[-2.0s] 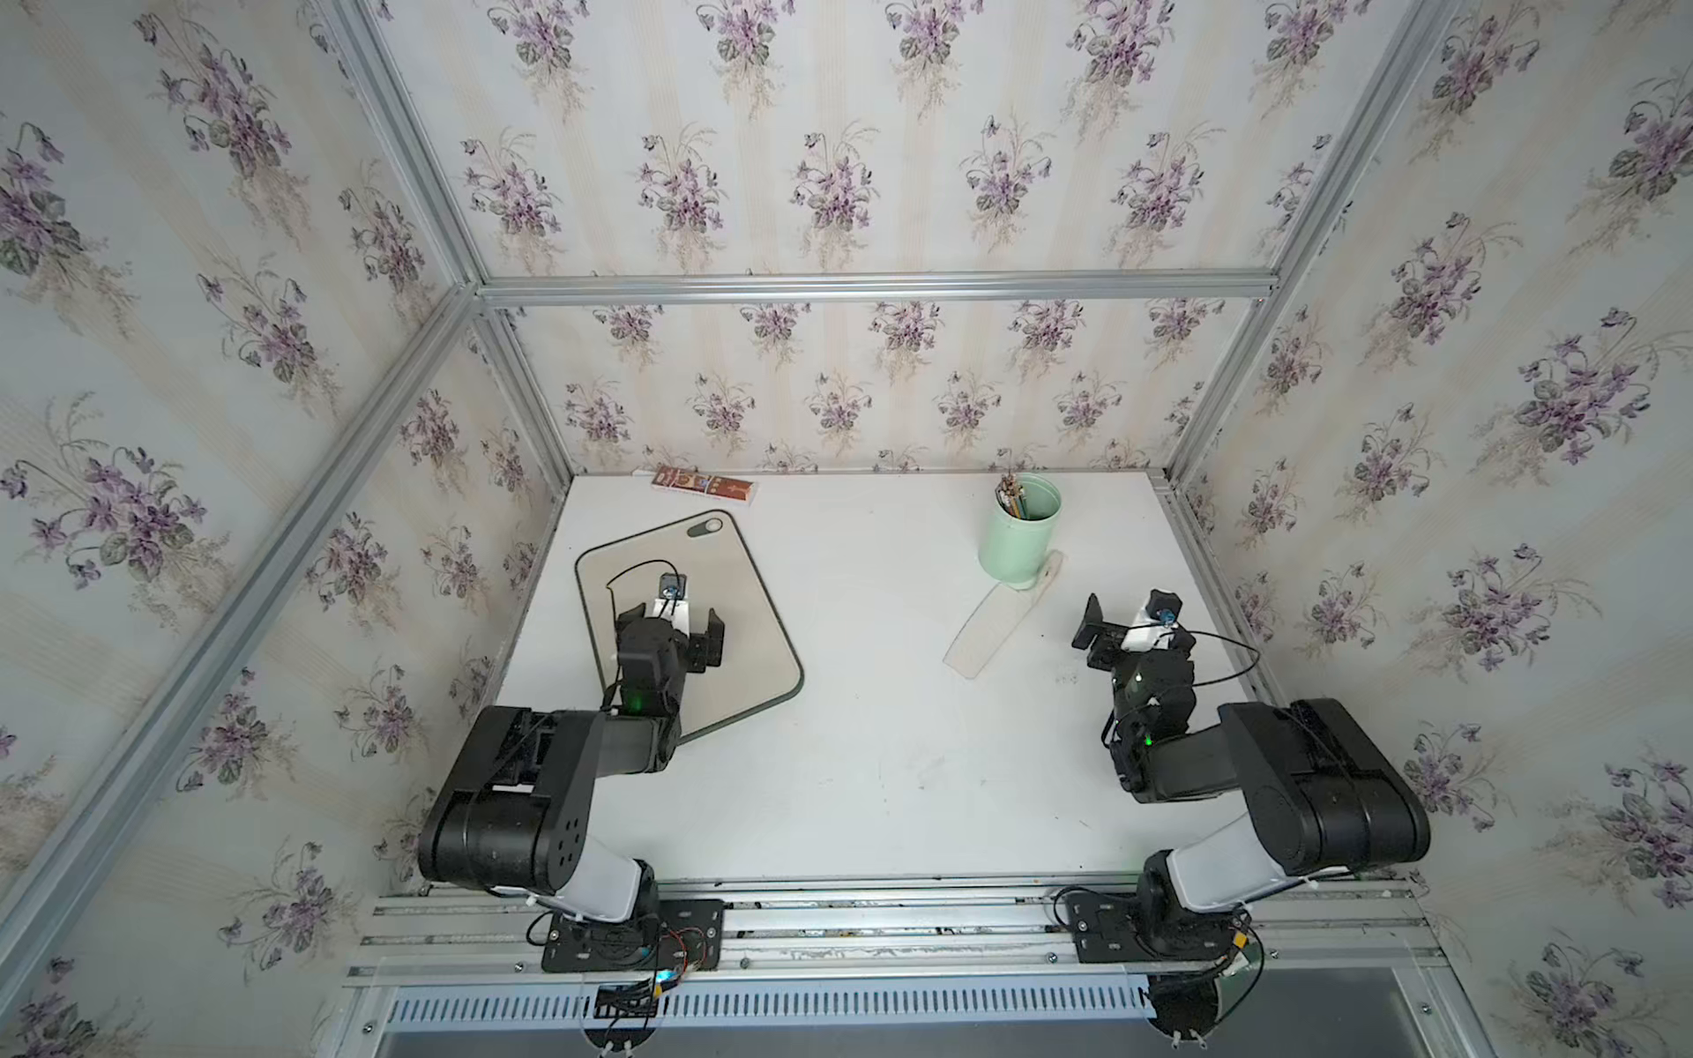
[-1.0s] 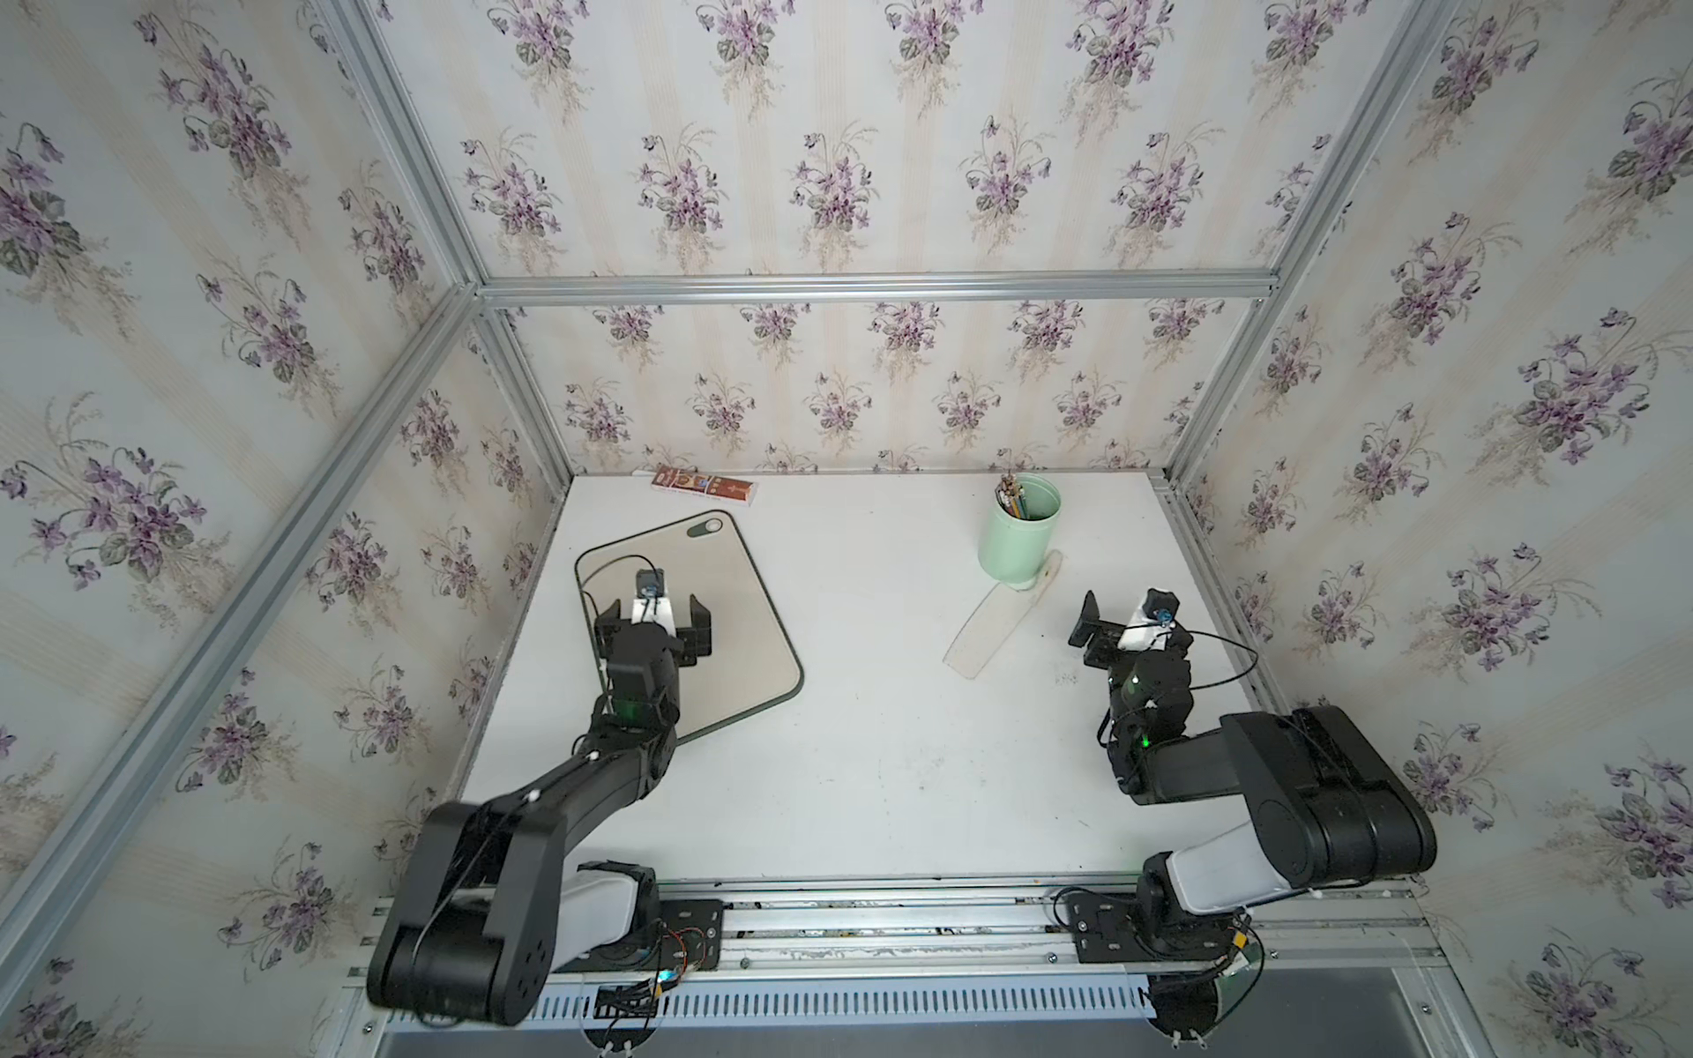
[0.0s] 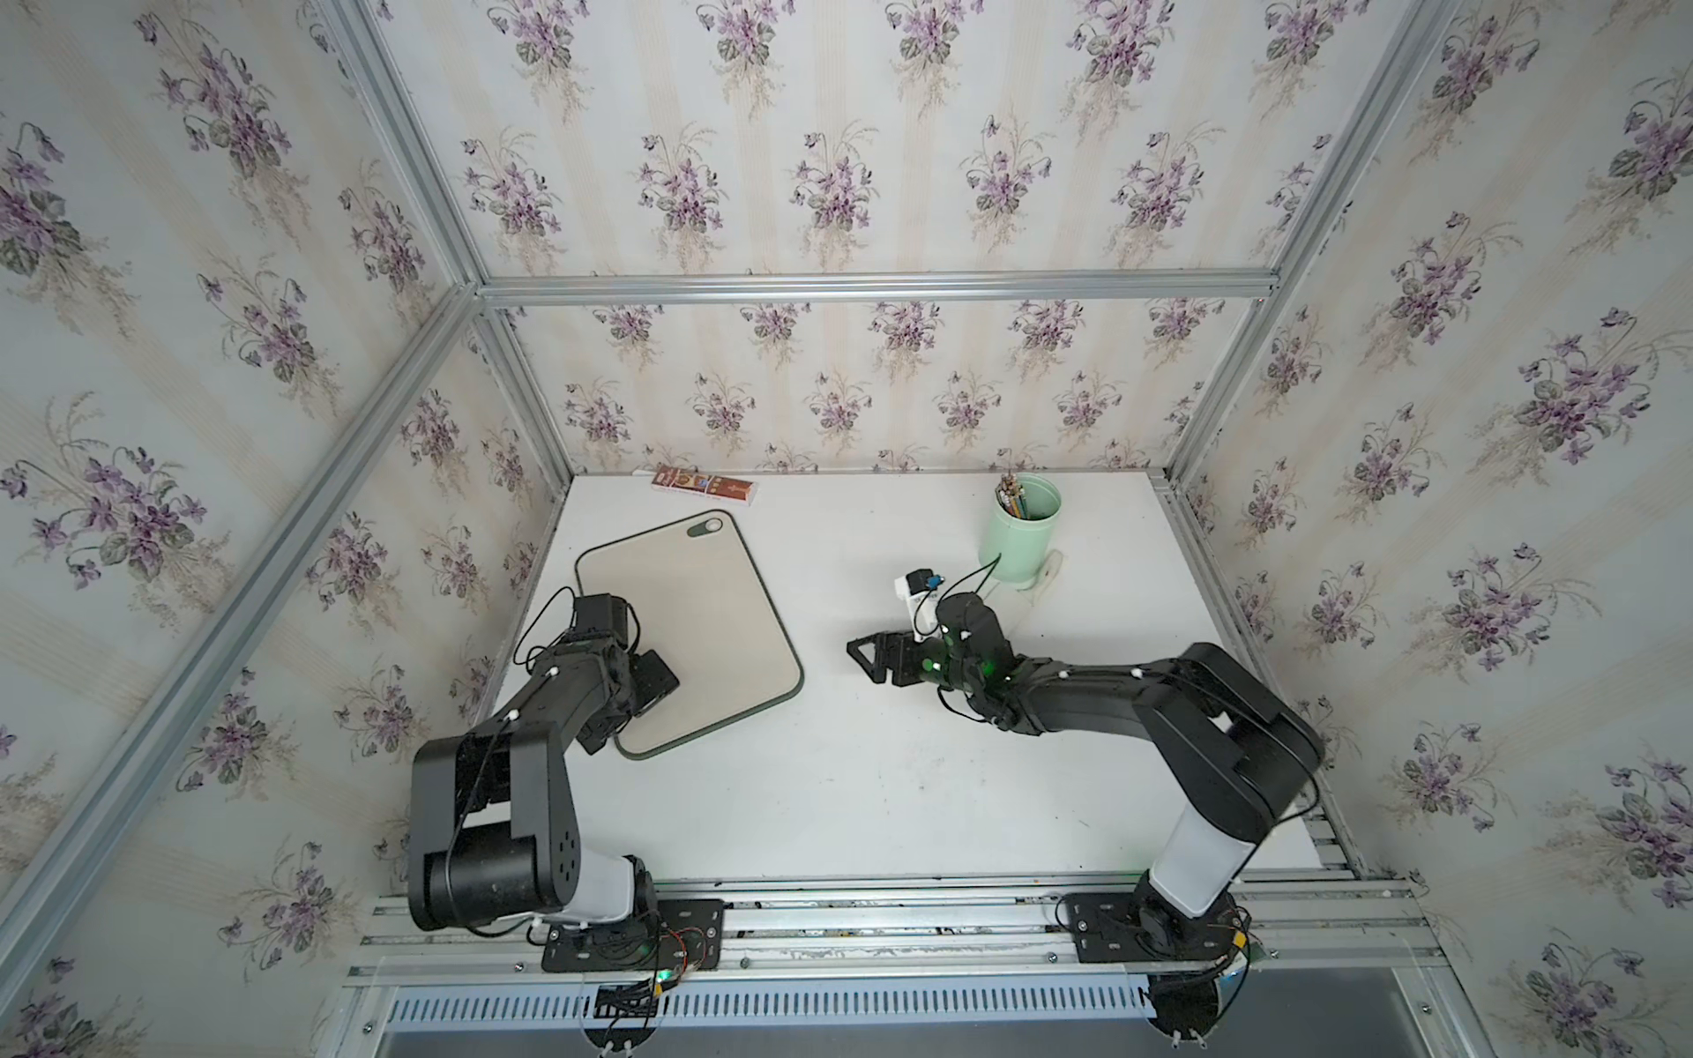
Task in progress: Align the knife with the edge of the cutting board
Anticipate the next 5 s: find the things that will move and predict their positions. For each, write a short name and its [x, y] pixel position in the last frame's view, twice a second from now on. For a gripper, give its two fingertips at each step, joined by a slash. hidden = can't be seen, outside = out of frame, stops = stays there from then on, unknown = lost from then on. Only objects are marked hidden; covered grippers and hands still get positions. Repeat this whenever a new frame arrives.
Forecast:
beige cutting board: [685, 627] [680, 587] [733, 561] [733, 561] [724, 556] [714, 561] [726, 600] [736, 640] stops
flat red and white box: [701, 481] [701, 471] [706, 473] [706, 473] [692, 473] [688, 474] [753, 502] [822, 553] [836, 563] stops
robot's left gripper: [604, 732]/[659, 688] [623, 680]/[672, 640] [686, 625]/[728, 592] [688, 629]/[731, 598] [688, 629]/[731, 599] [680, 634]/[725, 603] [657, 663]/[713, 639] [772, 671]/[827, 667] [686, 650]/[747, 631] [637, 701]/[696, 672] [746, 712]/[804, 699]
robot's right gripper: [848, 647]/[884, 641] [767, 645]/[794, 644] [774, 680]/[798, 678] [823, 587]/[853, 588] [819, 552]/[859, 549] [796, 561]/[827, 552] [796, 649]/[827, 638] [811, 800]/[835, 779] [830, 713]/[865, 703] [825, 685]/[867, 681] [842, 633]/[884, 638]

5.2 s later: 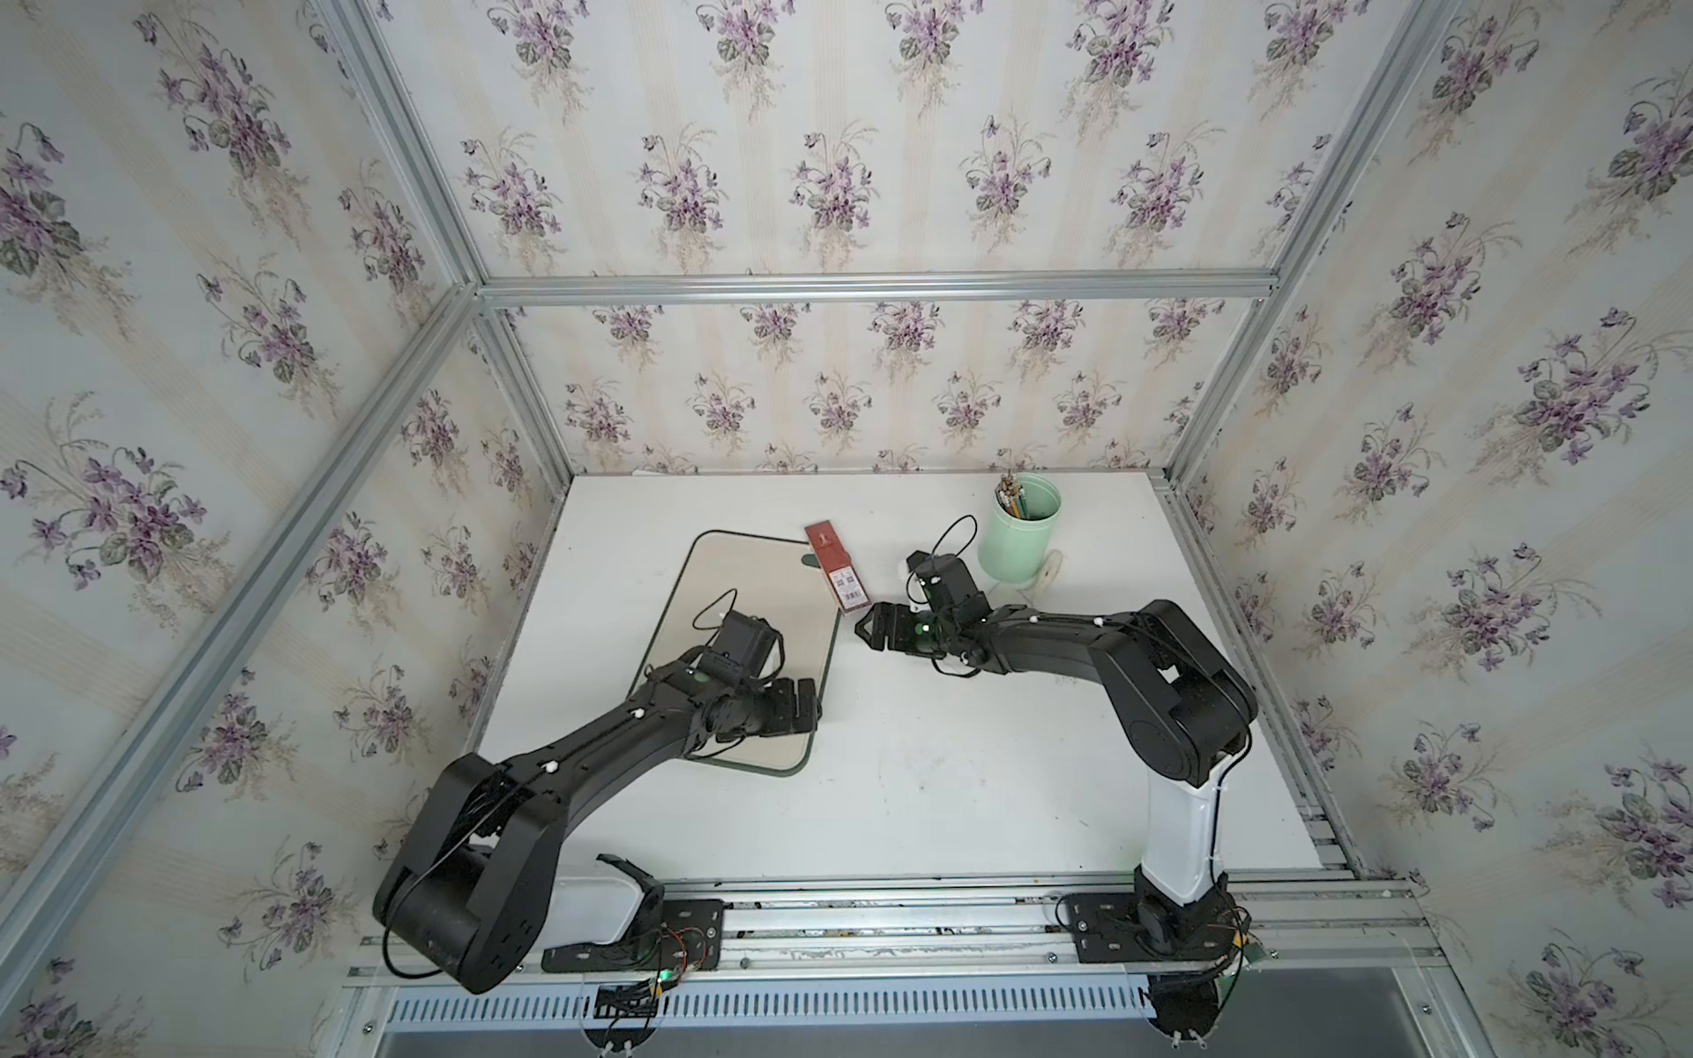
beige cutting board: [738, 648] [738, 648] [765, 638] [856, 647] [857, 678] [857, 682] [845, 665] [846, 674] [848, 686] stops
cream knife: [1000, 619] [1000, 619] [1000, 619] [1032, 607] [1034, 606] [1034, 606] [1034, 593] stops
flat red and white box: [836, 563] [836, 563] [851, 551] [847, 535] [824, 559] [823, 561] [773, 571] hidden hidden hidden [720, 588]
robot's left gripper: [757, 717]/[818, 709] [624, 672]/[680, 638] [663, 688]/[717, 658] [826, 733]/[887, 743] [745, 647]/[809, 637] [718, 645]/[772, 627] [709, 689]/[767, 676] [708, 731]/[769, 713] [744, 689]/[804, 676] [779, 630]/[834, 619] [708, 626]/[764, 606]
robot's right gripper: [856, 630]/[896, 637] [832, 669]/[874, 671] [815, 645]/[857, 648] [885, 589]/[933, 592] [901, 620]/[955, 624] [943, 716]/[996, 727] [916, 663]/[972, 670] [924, 666]/[980, 673] [959, 622]/[1012, 638] [959, 635]/[1011, 650] [957, 641]/[1008, 655]

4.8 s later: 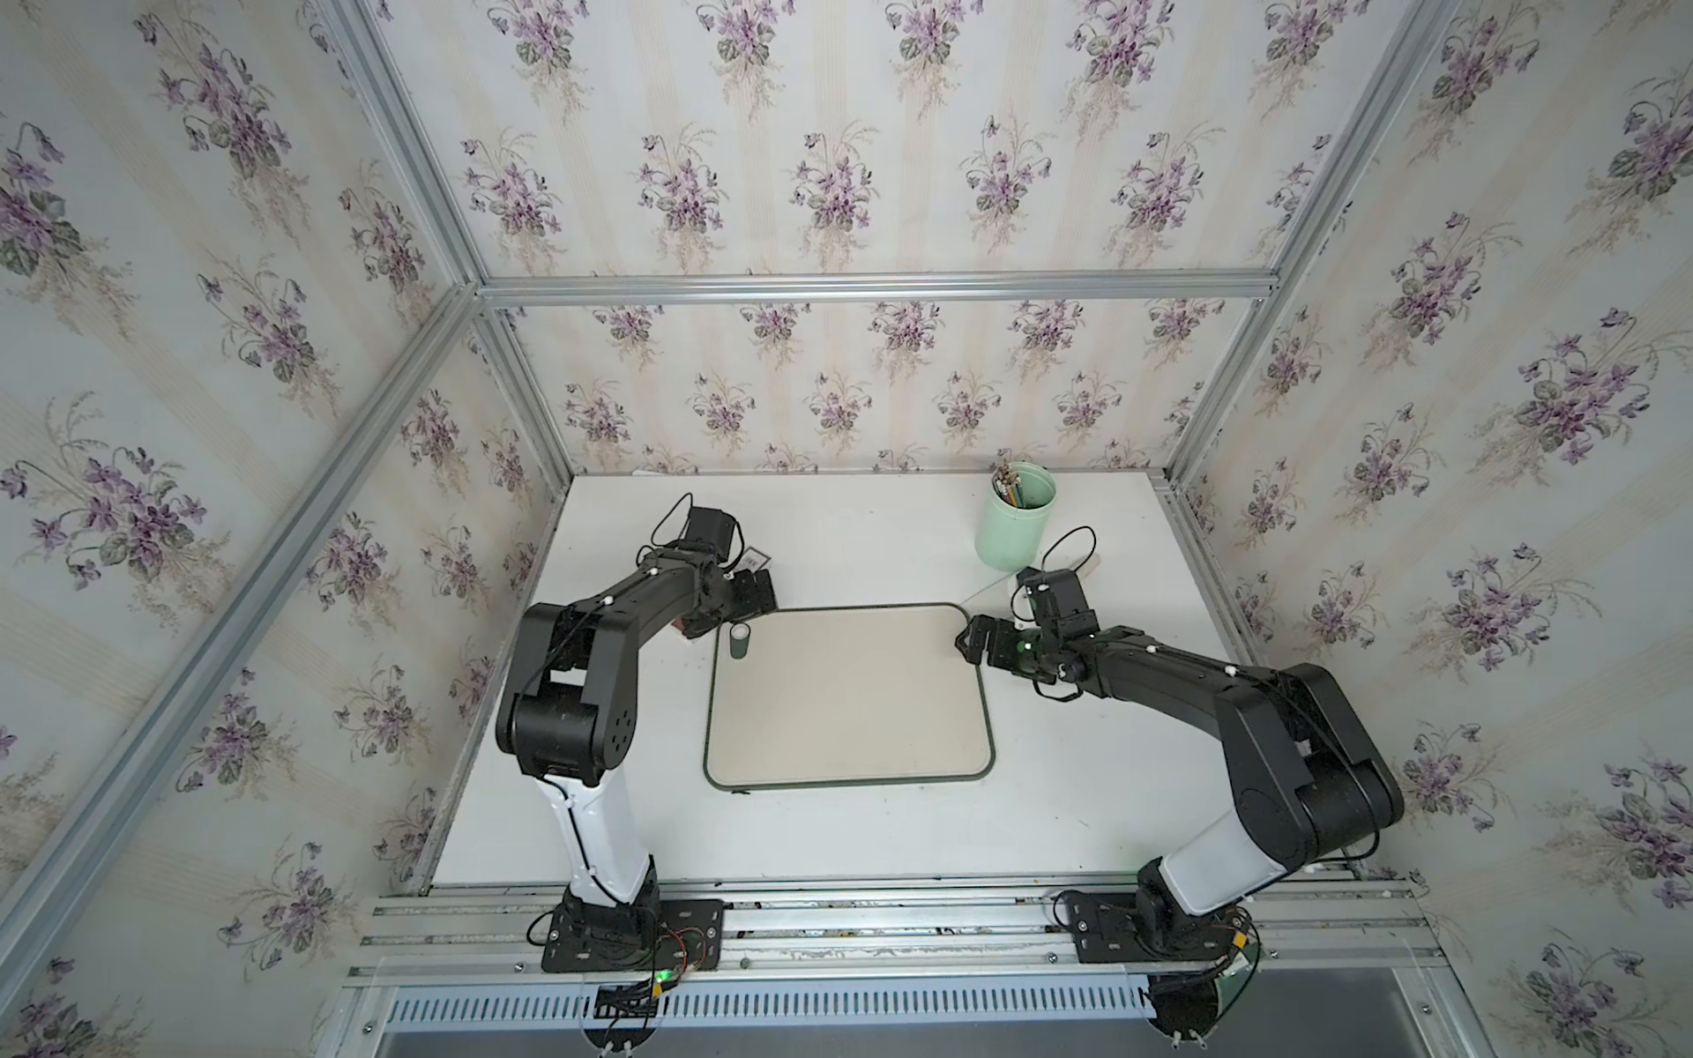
cream knife: [1021, 595] [1021, 595] [1029, 592] [1040, 619] [1051, 645] [1053, 677] [1043, 689] [1037, 696] stops
robot's left gripper: [717, 620]/[772, 602] [718, 680]/[774, 659] [753, 756]/[810, 749] [747, 762]/[805, 756] [742, 766]/[800, 760] stops
robot's right gripper: [957, 641]/[1009, 655] [978, 594]/[1033, 608] [1001, 562]/[1056, 569] [1008, 556]/[1061, 563] [1033, 616]/[1087, 637] [1030, 678]/[1075, 707] [1025, 671]/[1079, 694] [1022, 741]/[1079, 753] [1030, 739]/[1048, 742] stops

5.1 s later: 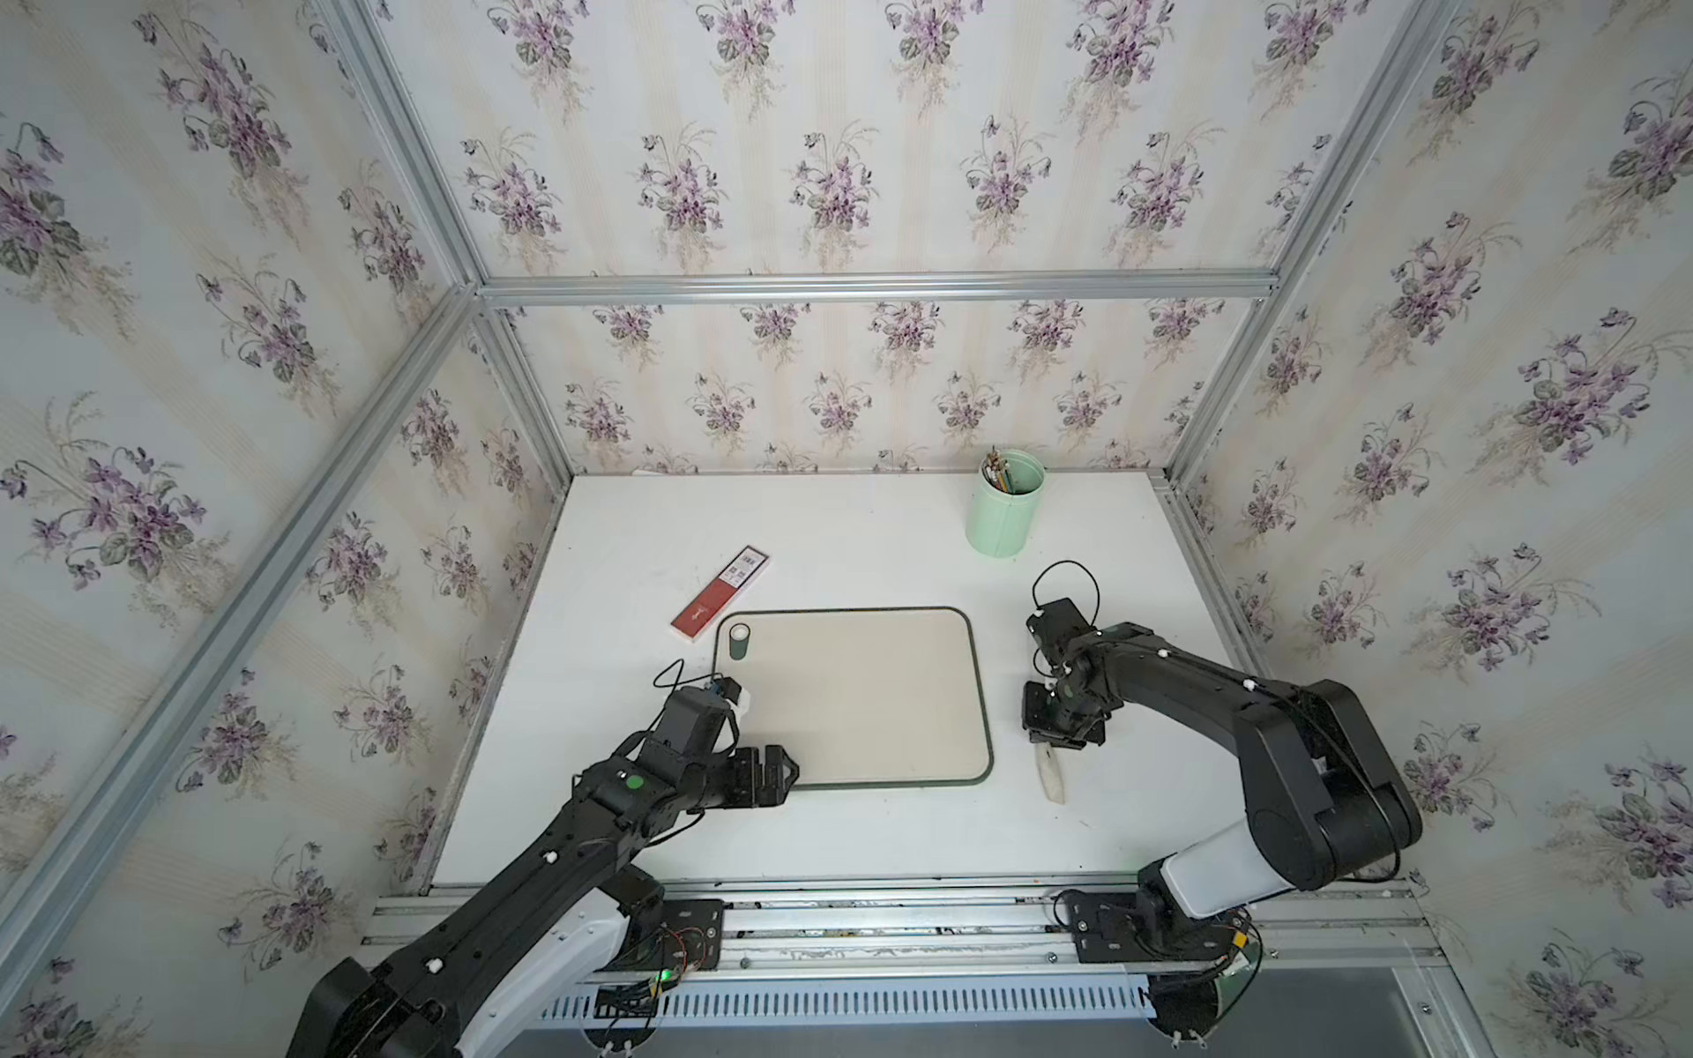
cream knife: [1037, 704] [1016, 720] [995, 737] [976, 750] [961, 754] stops
robot's right gripper: [1032, 740]/[1048, 743] [1024, 726]/[1038, 730] [984, 774]/[1000, 776] [963, 797]/[979, 798] [949, 797]/[964, 798] stops

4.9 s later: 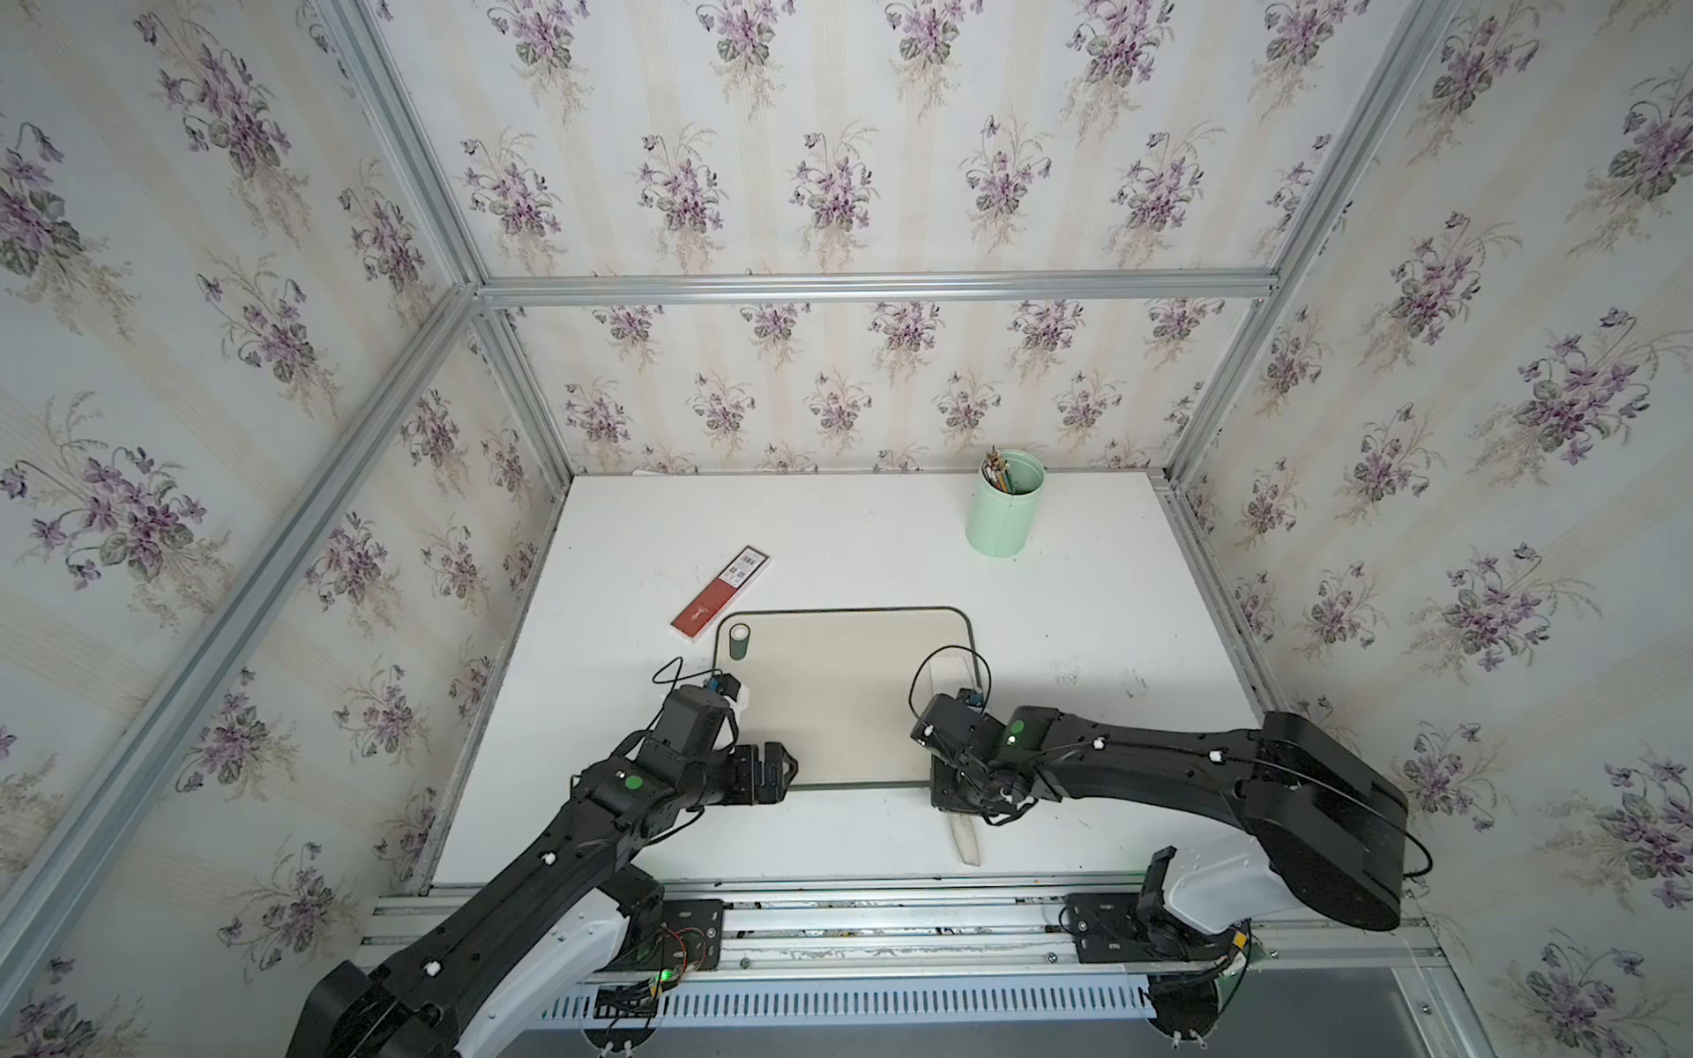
cream knife: [952, 751] [952, 751] [949, 753] [942, 749] [939, 746] [939, 730] stops
robot's right gripper: [941, 793]/[960, 795] [944, 793]/[961, 795] [940, 800]/[957, 802] [932, 795]/[948, 797] [930, 791]/[946, 793] [928, 773]/[944, 775] [927, 770]/[943, 773] [927, 768]/[943, 770] [926, 757]/[941, 760] [940, 765]/[956, 766] [939, 766]/[954, 767]

